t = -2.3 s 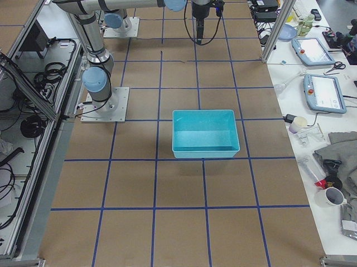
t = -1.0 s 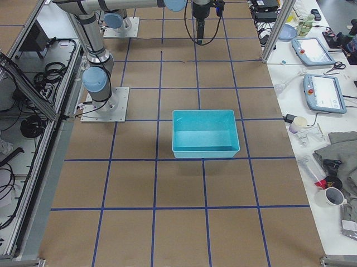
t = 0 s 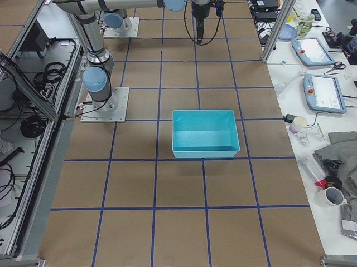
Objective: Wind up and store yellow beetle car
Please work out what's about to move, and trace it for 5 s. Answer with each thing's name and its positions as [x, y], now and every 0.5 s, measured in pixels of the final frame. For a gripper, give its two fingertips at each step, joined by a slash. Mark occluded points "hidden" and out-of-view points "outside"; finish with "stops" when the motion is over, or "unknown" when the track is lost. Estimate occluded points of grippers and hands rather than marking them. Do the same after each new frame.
robot's left gripper: outside outside outside outside outside outside/[194, 1] outside/[199, 6] [205, 7]/[199, 13] [209, 17]/[199, 21] [210, 25]/[198, 27] [208, 28]/[197, 29]

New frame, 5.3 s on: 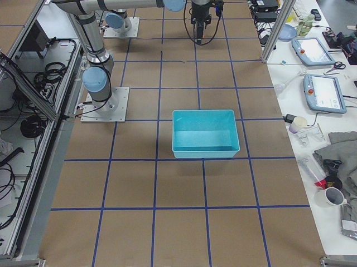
yellow beetle toy car: hidden hidden hidden hidden hidden hidden hidden hidden [204, 53] [209, 86] [215, 109]
robot's left gripper: [206, 30]/[196, 30] [207, 32]/[197, 32] [206, 34]/[197, 34] [205, 34]/[199, 34] [205, 30]/[199, 30] [204, 25]/[199, 25] [203, 21]/[198, 20] [205, 19]/[196, 19] [207, 18]/[198, 18] [208, 17]/[198, 18] [206, 13]/[198, 16]

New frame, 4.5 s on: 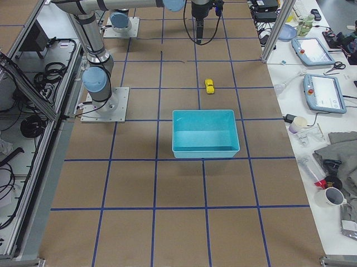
yellow beetle toy car: [209, 86] [215, 109] [215, 109] [215, 109] [215, 109] [215, 109] [215, 109] [215, 109] [215, 109] [217, 105] [218, 101]
robot's left gripper: [208, 17]/[198, 18] [206, 13]/[198, 16] [204, 5]/[197, 9] outside/[196, 3] outside/[195, 2] stops
robot's right gripper: [199, 32]/[199, 44] [199, 33]/[199, 44] [200, 33]/[200, 44] [204, 43]/[204, 53] [210, 60]/[217, 71] [209, 77]/[220, 86] [205, 87]/[218, 94] [207, 99]/[222, 101] [209, 109]/[224, 109] [213, 108]/[220, 109] [216, 99]/[223, 99]

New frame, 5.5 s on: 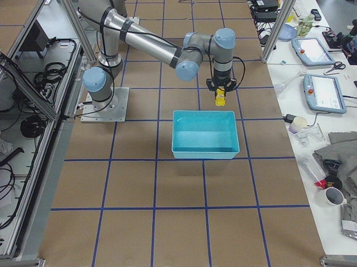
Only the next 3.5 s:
yellow beetle toy car: [220, 97] [210, 117] [202, 135] [200, 135] stops
robot's right gripper: [217, 95]/[225, 95] [206, 118]/[214, 119] [198, 133]/[206, 133] [196, 135]/[203, 136] [193, 126]/[210, 129] [196, 98]/[213, 103] [191, 57]/[207, 65] [190, 37]/[198, 47]

